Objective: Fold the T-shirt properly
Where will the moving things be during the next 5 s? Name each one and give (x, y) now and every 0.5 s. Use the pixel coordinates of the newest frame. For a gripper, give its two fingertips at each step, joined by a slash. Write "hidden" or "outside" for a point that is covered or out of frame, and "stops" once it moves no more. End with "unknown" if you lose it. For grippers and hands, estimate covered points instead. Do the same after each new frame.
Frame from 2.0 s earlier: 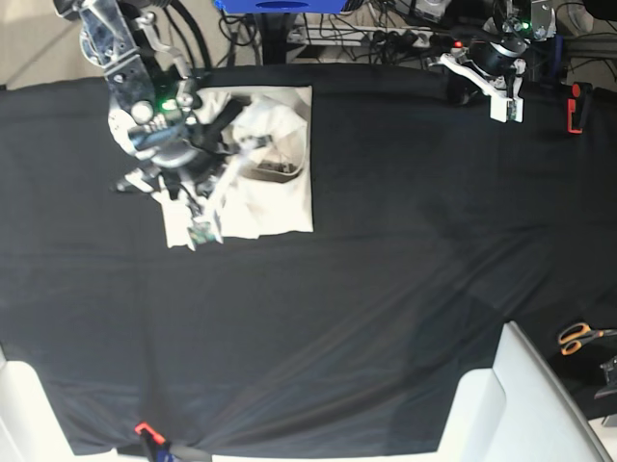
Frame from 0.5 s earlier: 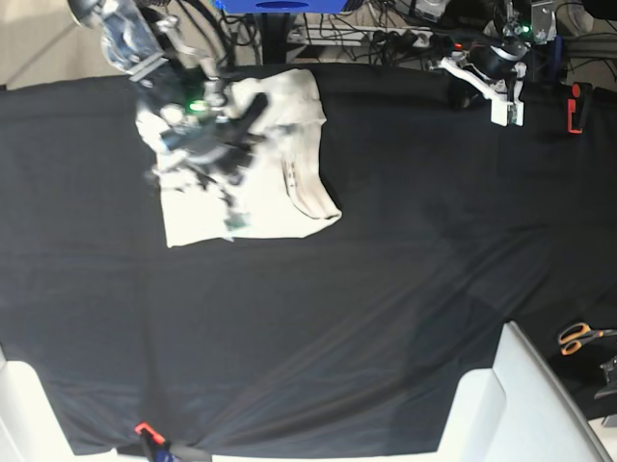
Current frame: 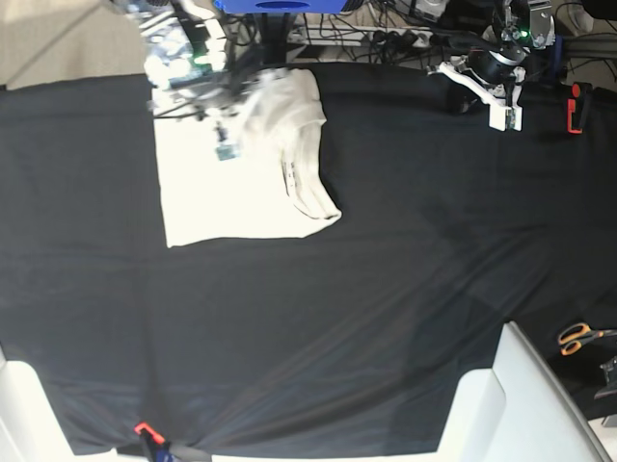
white T-shirt: (241, 161) (241, 161) (241, 161) (241, 161) (241, 161) (259, 172) (277, 183) (276, 187) (270, 185) (267, 190) (267, 199)
robot's left gripper: (455, 108)/(455, 108) (403, 152)/(403, 152) (377, 185)/(335, 174) (310, 164)/(274, 154) (266, 163)/(245, 154) (293, 152)/(289, 149) (322, 194)/(320, 188) (265, 212)/(267, 206) (264, 215)/(266, 208) (264, 230)/(272, 208) (261, 273)/(276, 229)
robot's right gripper: (246, 116)/(245, 116) (212, 154)/(212, 154) (141, 165)/(140, 165) (136, 166)/(135, 166) (117, 168)/(116, 168) (117, 168)/(116, 168) (121, 172)/(120, 172) (120, 169)/(119, 169) (105, 166)/(104, 166) stops

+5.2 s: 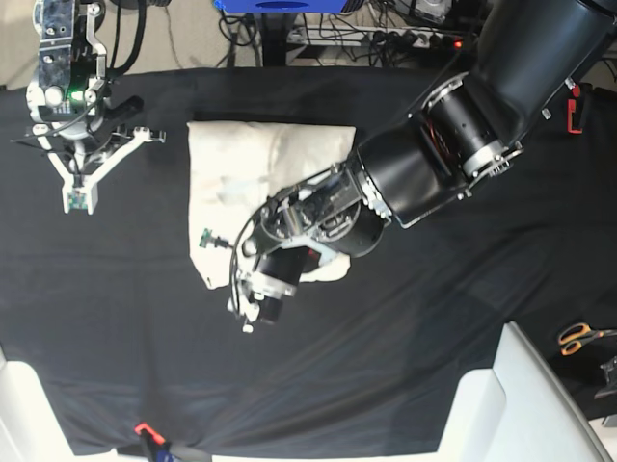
robot's left gripper: (260, 287)/(276, 243) (291, 269)/(291, 268) (303, 166)/(303, 165) (313, 160)/(313, 159) (339, 119)/(339, 119) (324, 170)/(324, 169) (337, 135)/(336, 134) (366, 176)/(366, 175) (345, 159)/(344, 159) (338, 130)/(337, 129) (370, 145)/(369, 144)
robot's right gripper: (107, 168)/(106, 168) (111, 173)/(110, 173) (106, 176)/(105, 176) (107, 168)/(106, 168) (107, 164)/(106, 164) (108, 165)/(107, 165) (107, 164)/(106, 164) (113, 169)/(112, 169) (208, 159)/(208, 160) (206, 135)/(205, 135) (189, 140)/(188, 140)

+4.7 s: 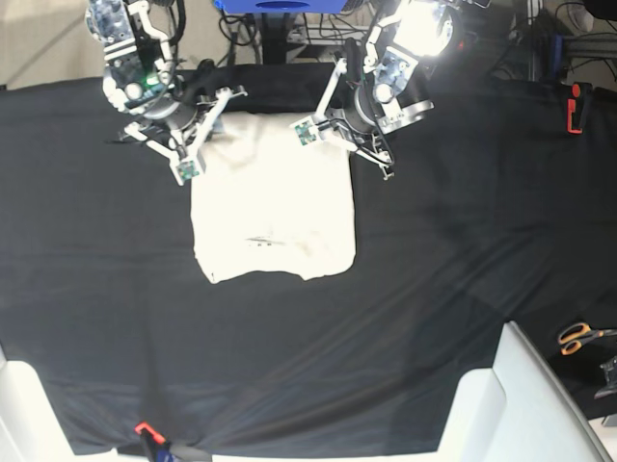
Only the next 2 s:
robot's left gripper: (341, 124)/(341, 124) (388, 101)/(388, 100) (422, 0)/outside outside (378, 6)/(377, 5)
robot's right gripper: (203, 138)/(202, 138) (162, 121)/(161, 121) (123, 26)/(122, 27) outside outside

